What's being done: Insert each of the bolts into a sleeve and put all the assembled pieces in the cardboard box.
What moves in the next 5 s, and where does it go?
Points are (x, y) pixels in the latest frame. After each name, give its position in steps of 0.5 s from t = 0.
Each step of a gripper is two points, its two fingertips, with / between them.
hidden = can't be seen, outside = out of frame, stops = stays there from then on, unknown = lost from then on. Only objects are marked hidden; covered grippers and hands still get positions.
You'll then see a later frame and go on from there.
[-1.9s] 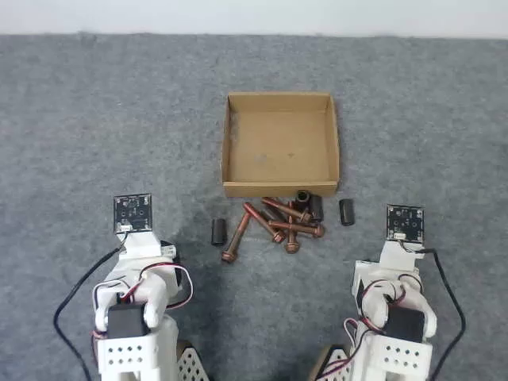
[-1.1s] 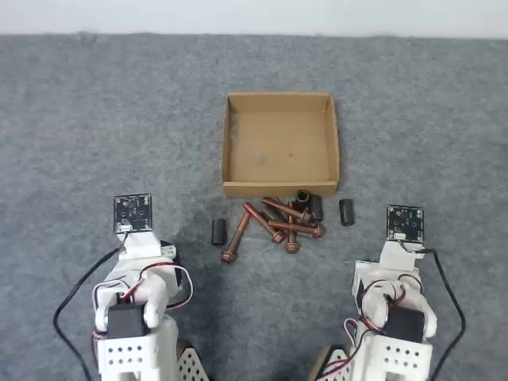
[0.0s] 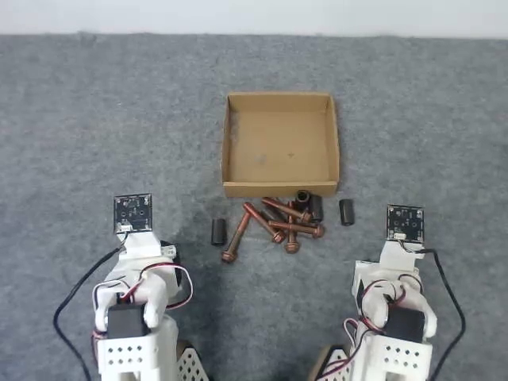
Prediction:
left gripper: (154, 244)/(159, 244) (154, 244)/(159, 244) (154, 244)/(159, 244) (153, 241)/(158, 241) (149, 209)/(154, 208) (158, 189)/(163, 189) (168, 192)/(175, 192) (172, 202)/(179, 201) (175, 208)/(181, 206) stops
right gripper: (375, 263)/(379, 264) (375, 263)/(379, 264) (375, 263)/(379, 264) (363, 261)/(367, 261) (360, 244)/(365, 244) (360, 243)/(365, 243) (360, 243)/(365, 243) (360, 230)/(366, 230) (356, 221)/(363, 221) (355, 221)/(367, 221) (346, 217)/(363, 215)

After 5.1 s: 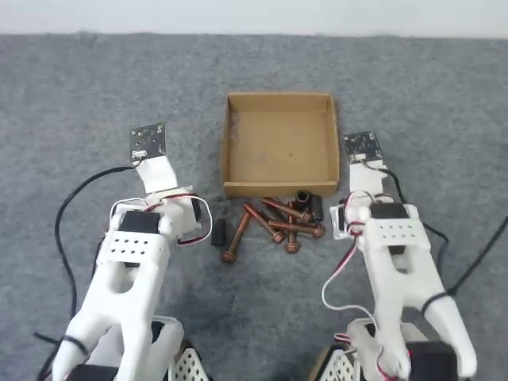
left gripper: (175, 210)/(182, 208) (175, 209)/(182, 207) (175, 209)/(182, 207) (175, 210)/(182, 208) (175, 210)/(182, 209) (175, 216)/(186, 214) (215, 217)/(236, 220) (223, 237)/(247, 243) (225, 237)/(245, 240) (229, 238)/(238, 241) (221, 237)/(228, 242)
right gripper: (344, 216)/(363, 214) (337, 215)/(357, 212) (337, 214)/(356, 211) (339, 213)/(354, 210) (359, 213)/(372, 212) (383, 226)/(396, 227) stops

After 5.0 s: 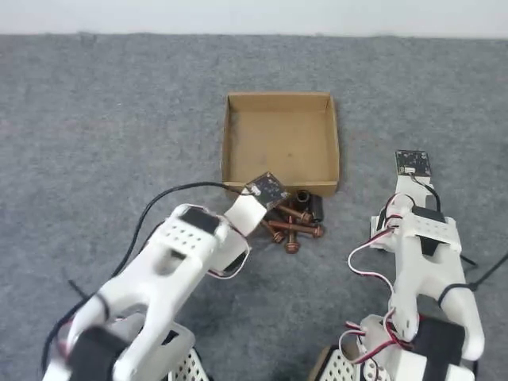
left gripper: (221, 237)/(228, 242) (163, 223)/(171, 225) (157, 221)/(165, 218) (157, 216)/(166, 214) (160, 219)/(168, 220) (176, 209)/(185, 210) (192, 199)/(201, 200) (190, 184)/(197, 188) (181, 182)/(183, 191) (180, 182)/(181, 194) (195, 177)/(199, 188)

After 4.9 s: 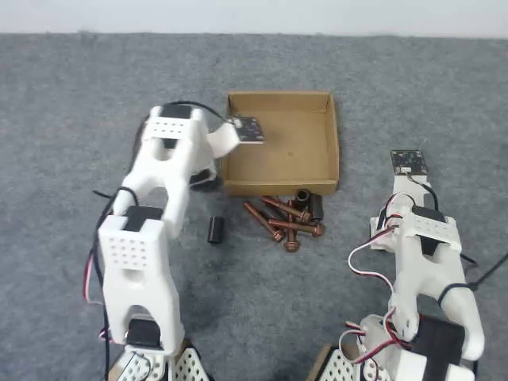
copper bolt: hidden (194, 191) (182, 191) (177, 190) (178, 190) (181, 189) (184, 188) (185, 207) (174, 220) stops
left gripper: (197, 176)/(198, 189) (190, 182)/(200, 183) (177, 184)/(186, 183) (171, 185)/(186, 182) (172, 184)/(186, 181) (175, 184)/(185, 181) (178, 182)/(188, 180) (179, 200)/(189, 197) (167, 214)/(177, 210) stops
right gripper: (383, 226)/(396, 227) (383, 226)/(396, 227) (383, 226)/(396, 227) (383, 226)/(396, 227) (383, 226)/(396, 227) (383, 226)/(396, 227) (383, 226)/(396, 227) (383, 226)/(396, 227) (384, 212)/(398, 212) (391, 164)/(404, 165) (375, 125)/(389, 124)

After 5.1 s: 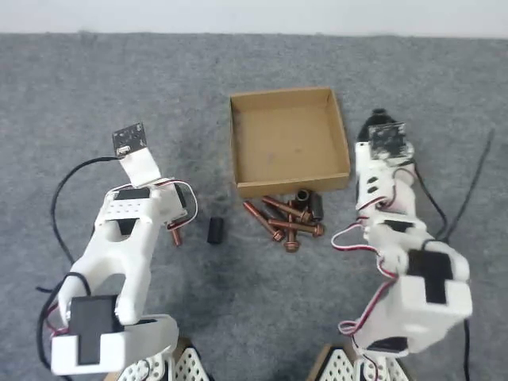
black sleeve: (379, 116) (344, 114) (293, 156) (267, 175) (257, 189) (258, 198) (257, 199) (248, 205) (229, 220) (229, 220) hidden
copper bolt: (171, 221) (169, 221) (169, 221) (169, 220) hidden hidden (188, 119) (206, 135) (200, 154) (202, 162) (218, 179)
left gripper: (164, 215)/(174, 212) (164, 214)/(173, 213) (164, 214)/(173, 213) (164, 213)/(173, 211) (167, 193)/(177, 192) (179, 155)/(189, 154) (183, 115)/(193, 114) (201, 131)/(211, 131) (194, 149)/(204, 149) (196, 158)/(206, 157) (213, 176)/(222, 176)
right gripper: (372, 117)/(387, 116) (336, 115)/(350, 113) (286, 158)/(300, 155) (260, 179)/(275, 174) (250, 193)/(265, 187) (251, 201)/(266, 195) (250, 202)/(265, 197) (241, 208)/(256, 202) (223, 224)/(237, 216) stops

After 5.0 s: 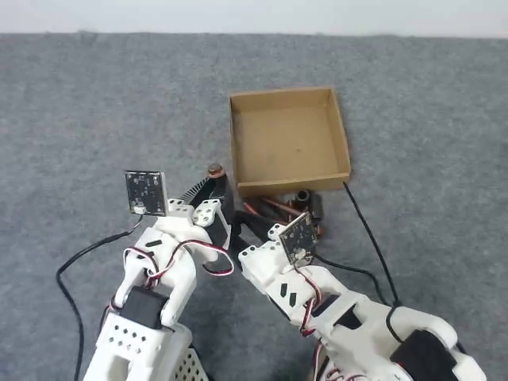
black sleeve: hidden hidden hidden hidden hidden (237, 211) (237, 211) (239, 213) (242, 214) (246, 211) (262, 192)
copper bolt: (218, 179) (219, 184) (221, 189) (223, 193) (232, 202) (233, 202) (234, 202) (238, 206) (241, 207) (245, 205) (261, 185)
left gripper: (213, 176)/(222, 176) (214, 181)/(223, 181) (215, 186)/(225, 187) (217, 190)/(227, 190) (226, 199)/(236, 201) (227, 201)/(256, 210) (227, 202)/(265, 214) (222, 205)/(261, 215) (205, 198)/(243, 201) (170, 189)/(189, 188) (150, 196)/(156, 195)
right gripper: (223, 222)/(237, 214) (222, 222)/(236, 214) (222, 222)/(236, 214) (225, 220)/(238, 212) (227, 216)/(240, 208) (230, 215)/(243, 208) (231, 215)/(245, 208) (233, 216)/(247, 208) (235, 216)/(250, 208) (239, 213)/(253, 205) (254, 192)/(269, 186)

